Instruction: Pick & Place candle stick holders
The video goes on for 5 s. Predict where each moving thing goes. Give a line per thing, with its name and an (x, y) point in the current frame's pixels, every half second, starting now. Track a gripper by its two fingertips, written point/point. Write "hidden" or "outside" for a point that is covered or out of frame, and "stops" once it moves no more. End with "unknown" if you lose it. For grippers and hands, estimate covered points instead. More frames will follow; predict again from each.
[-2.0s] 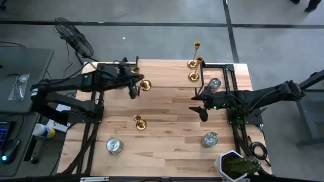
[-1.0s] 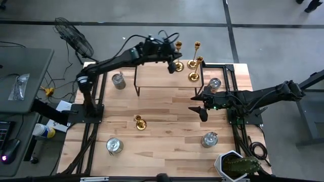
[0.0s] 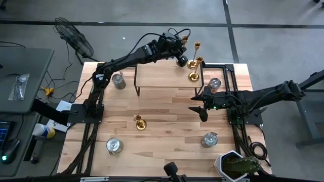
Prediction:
robot's left gripper: (185, 48)/(185, 49) (186, 51)/(186, 51) (185, 52)/(185, 52) (185, 51)/(185, 52) (184, 50)/(185, 52) (184, 50)/(186, 52) (181, 50)/(185, 56) (173, 52)/(177, 58) (153, 58)/(156, 66) (137, 63)/(139, 71) (130, 87)/(132, 94)

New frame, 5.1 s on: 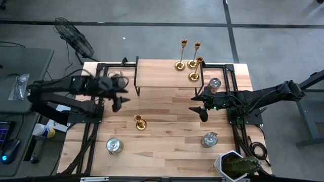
robot's left gripper: (128, 92)/(130, 100) (127, 111)/(128, 117) (133, 113)/(134, 119) (134, 118)/(133, 125) (132, 119)/(130, 126) (130, 118)/(128, 125) (132, 112)/(131, 122) (134, 113)/(132, 123) (137, 114)/(135, 125) (139, 116)/(137, 126) (141, 116)/(139, 127)

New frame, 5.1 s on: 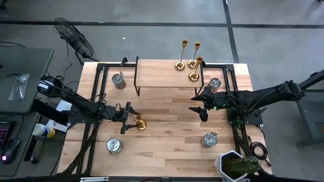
short gold candlestick holder: (140, 123) (140, 123) (140, 123) (140, 123) (142, 121) (146, 118) (153, 109) (164, 93) (176, 75) (182, 71) (182, 71)
robot's left gripper: (142, 116)/(140, 127) (142, 118)/(140, 124) (142, 117)/(141, 123) (142, 118)/(141, 123) (141, 120)/(141, 121) (145, 120)/(145, 121) (152, 107)/(152, 107) (165, 88)/(165, 88) (178, 69)/(178, 69) (184, 66)/(184, 66) (183, 64)/(183, 64)

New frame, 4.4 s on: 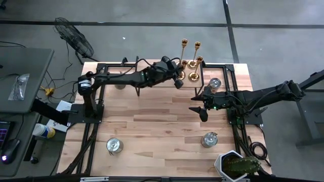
robot's left gripper: (183, 66)/(183, 66) (183, 64)/(184, 65) (183, 64)/(183, 64) (184, 66)/(184, 66) (185, 67)/(185, 67) (184, 66)/(185, 68) (182, 64)/(186, 69) (181, 67)/(185, 74) (150, 72)/(156, 80) (118, 76)/(126, 85) (115, 80)/(123, 89)

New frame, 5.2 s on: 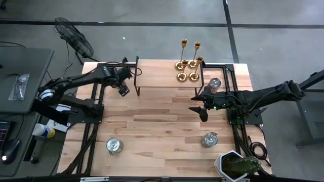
robot's left gripper: (116, 79)/(123, 87) (117, 81)/(125, 90) (119, 81)/(125, 90) (119, 84)/(123, 89) (119, 84)/(122, 88) (118, 86)/(121, 90) (119, 88)/(120, 89) (119, 89)/(119, 89) (118, 88)/(118, 88) (117, 81)/(117, 81) (118, 67)/(118, 67)

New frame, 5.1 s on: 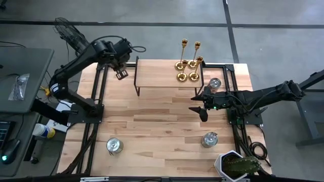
robot's left gripper: (119, 65)/(119, 65) (129, 59)/(129, 59) (140, 60)/(140, 60) (144, 62)/(144, 62) (144, 62)/(144, 62) (144, 63)/(144, 63) (144, 64)/(144, 64) (145, 63)/(145, 63) (145, 63)/(145, 63) (145, 61)/(146, 64) (142, 54)/(145, 61)

